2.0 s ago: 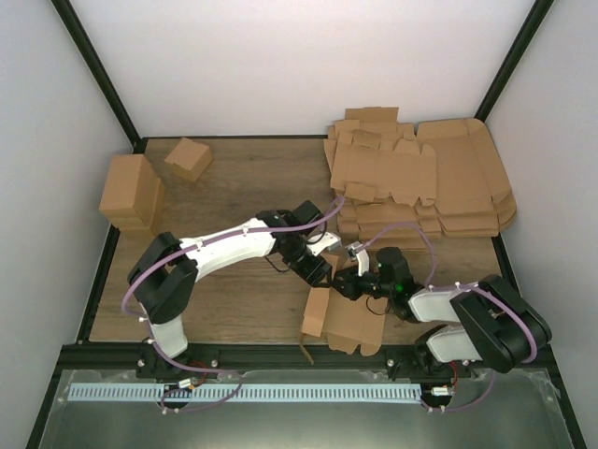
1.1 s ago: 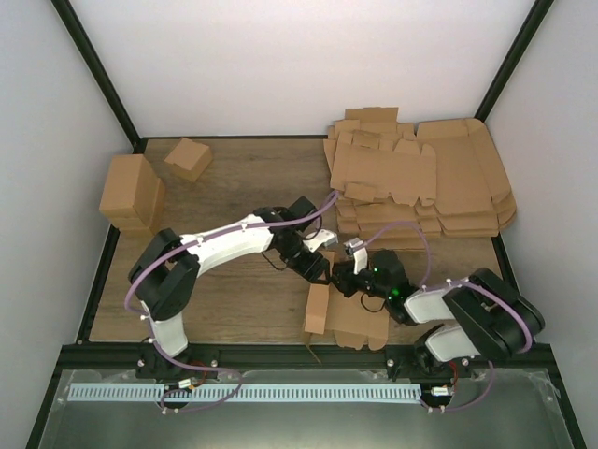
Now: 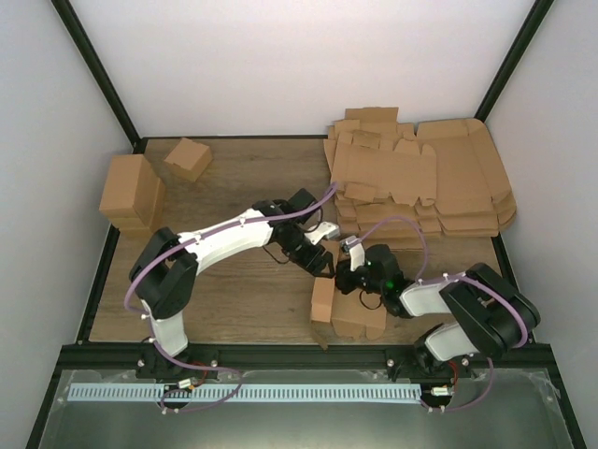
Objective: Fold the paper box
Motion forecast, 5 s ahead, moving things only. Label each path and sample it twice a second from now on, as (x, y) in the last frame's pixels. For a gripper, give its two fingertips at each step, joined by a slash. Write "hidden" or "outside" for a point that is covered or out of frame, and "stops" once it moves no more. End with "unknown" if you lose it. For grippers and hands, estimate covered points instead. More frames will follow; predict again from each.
flat brown cardboard box blank: (352, 292) (350, 285) (351, 283) (350, 284) (348, 285) (348, 285) (348, 285) (348, 285) (348, 285) (344, 284) (340, 283)
robot's left gripper: (316, 266)/(332, 275) (313, 263)/(333, 274) (312, 262)/(333, 274) (311, 259)/(330, 269) (309, 263)/(326, 273) (308, 263)/(325, 273) (310, 260)/(326, 271) (309, 260)/(325, 271) (309, 259)/(326, 270) (307, 255)/(331, 264) (307, 251)/(328, 258)
robot's right gripper: (323, 269)/(328, 267) (322, 267)/(326, 265) (321, 267)/(324, 265) (336, 266)/(341, 265) (331, 238)/(348, 231) (333, 239)/(347, 230) (342, 204)/(358, 193) (339, 215)/(347, 201) (333, 223)/(337, 209) (328, 218)/(329, 216) (330, 219)/(330, 219)

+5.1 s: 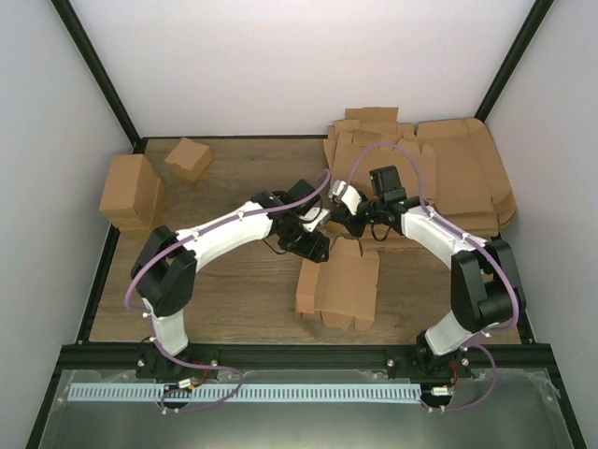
flat brown cardboard box blank: (339, 283) (330, 284) (322, 289) (322, 291) (322, 291) (322, 289) (315, 272) (314, 269) (313, 272) stops
robot's left gripper: (305, 250)/(326, 258) (297, 242)/(316, 255) (299, 228)/(317, 246) (299, 239)/(321, 258) (289, 257)/(303, 268) (294, 260)/(295, 261) (293, 230)/(294, 231) (304, 234)/(304, 235) (305, 243)/(306, 243) stops
robot's right gripper: (329, 218)/(329, 218) (325, 224)/(325, 224) (329, 234)/(329, 234) (332, 237)/(333, 237) (332, 236)/(332, 236) (333, 241)/(333, 241) (337, 233)/(337, 233) (346, 245)/(346, 245) (347, 251)/(349, 251) stops

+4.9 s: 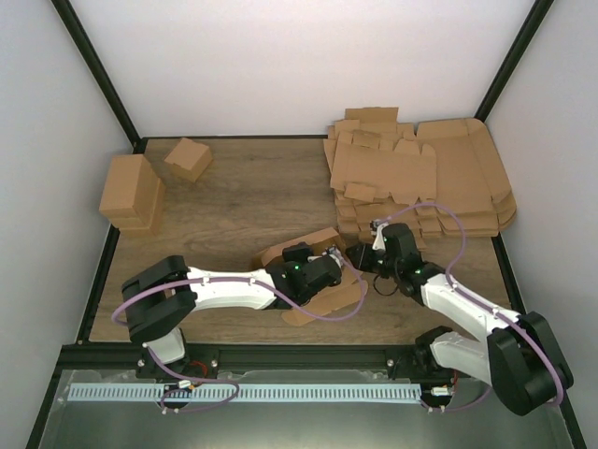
flat brown cardboard box blank: (313, 276) (311, 274) (310, 274) (306, 267) (303, 260) (295, 254) (284, 248) (287, 265) (294, 275) (297, 273) (301, 274)
robot's left gripper: (302, 244)/(302, 244) (300, 244)/(300, 244) (300, 245)/(301, 249) (303, 246)/(306, 258) (311, 241)/(320, 271) (295, 195)/(320, 220) (296, 175)/(315, 197) (284, 208)/(299, 223) (287, 226)/(302, 238) (285, 240)/(299, 249) (286, 235)/(298, 241)
robot's right gripper: (347, 251)/(352, 252) (356, 249)/(364, 251) (359, 238)/(371, 240) (354, 236)/(367, 235) (357, 232)/(358, 232) (358, 234)/(359, 234) (347, 236)/(348, 236) (345, 243)/(345, 243) (342, 235)/(342, 235) stops

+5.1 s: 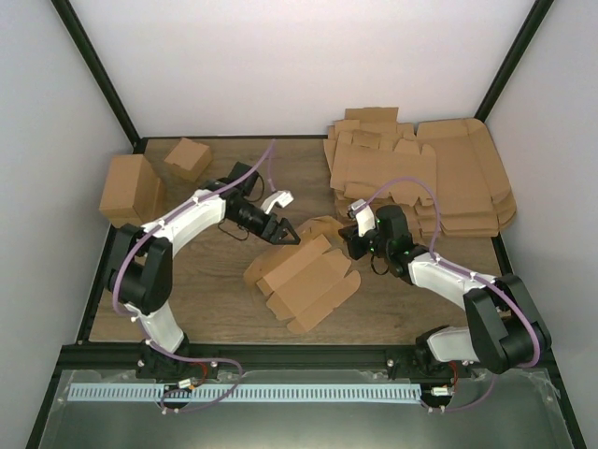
flat brown cardboard box blank: (302, 274) (304, 276) (306, 278) (310, 278) (310, 284) (309, 289) (310, 293) (312, 297) (314, 297) (317, 296) (322, 297)
robot's left gripper: (286, 236)/(298, 241) (285, 242)/(296, 246) (285, 247)/(294, 250) (288, 247)/(300, 252) (291, 252)/(305, 260) (289, 259)/(303, 267) (293, 262)/(306, 271) (292, 265)/(304, 274) (293, 267)/(306, 277) (297, 267)/(310, 277) (300, 269)/(313, 278)
robot's right gripper: (339, 232)/(340, 231) (339, 232)/(340, 231) (336, 235)/(337, 234) (336, 240)/(336, 240) (337, 253)/(338, 253) (329, 262)/(330, 261) (320, 267)/(324, 264) (313, 268)/(323, 262) (314, 270)/(320, 265) (319, 262)/(322, 260) (319, 258)/(320, 258)

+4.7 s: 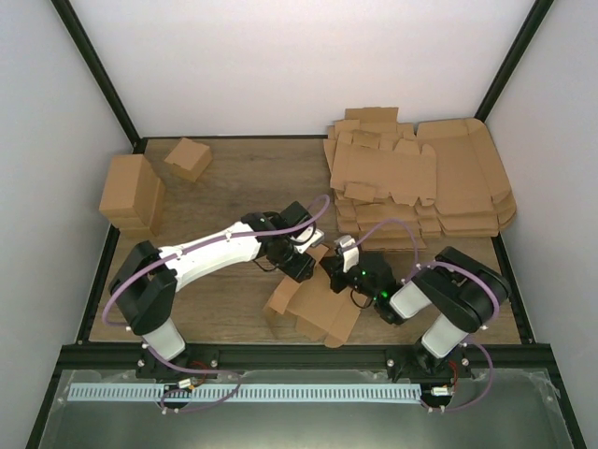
robot's left gripper: (297, 268)/(311, 277) (304, 272)/(318, 280) (303, 270)/(316, 278) (303, 270)/(317, 280) (302, 270)/(315, 280) (303, 267)/(315, 278) (302, 267)/(315, 278) (302, 269)/(314, 281) (301, 267)/(315, 281) (303, 242)/(326, 258) (305, 238)/(323, 247)
robot's right gripper: (321, 259)/(321, 259) (317, 255)/(317, 255) (317, 255)/(318, 254) (317, 260)/(320, 259) (321, 265)/(326, 263) (329, 264)/(338, 260) (336, 263)/(352, 259) (329, 259)/(336, 255) (330, 255)/(331, 254) (327, 250)/(328, 250) (321, 255)/(322, 254)

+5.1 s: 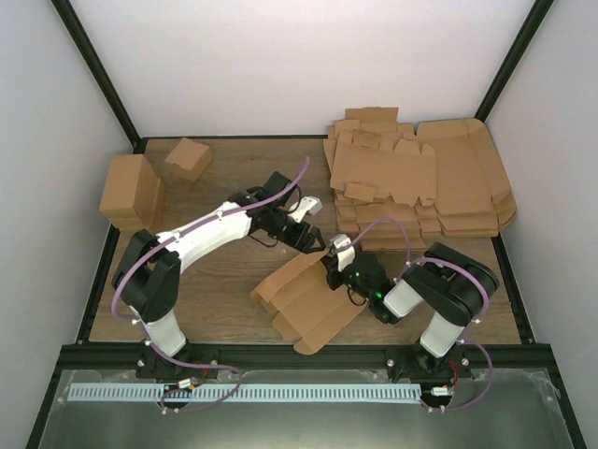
flat brown cardboard box blank: (309, 300) (302, 299) (301, 299) (299, 299) (298, 299) (299, 298) (297, 280) (293, 249) (295, 229) (301, 218) (307, 208)
robot's left gripper: (306, 239)/(323, 247) (306, 246)/(319, 251) (309, 247)/(320, 251) (308, 249)/(319, 253) (308, 249)/(318, 253) (305, 247)/(318, 252) (299, 238)/(316, 244) (253, 188)/(283, 201) (223, 223)/(246, 220) (244, 237)/(260, 228) (264, 227)/(271, 223)
robot's right gripper: (319, 255)/(321, 254) (314, 253)/(316, 252) (314, 259)/(318, 256) (313, 261)/(318, 258) (316, 259)/(317, 258) (316, 256)/(320, 253) (316, 252)/(318, 251) (327, 235)/(329, 235) (338, 222)/(340, 223) (340, 219)/(341, 220) (344, 219)/(345, 220)

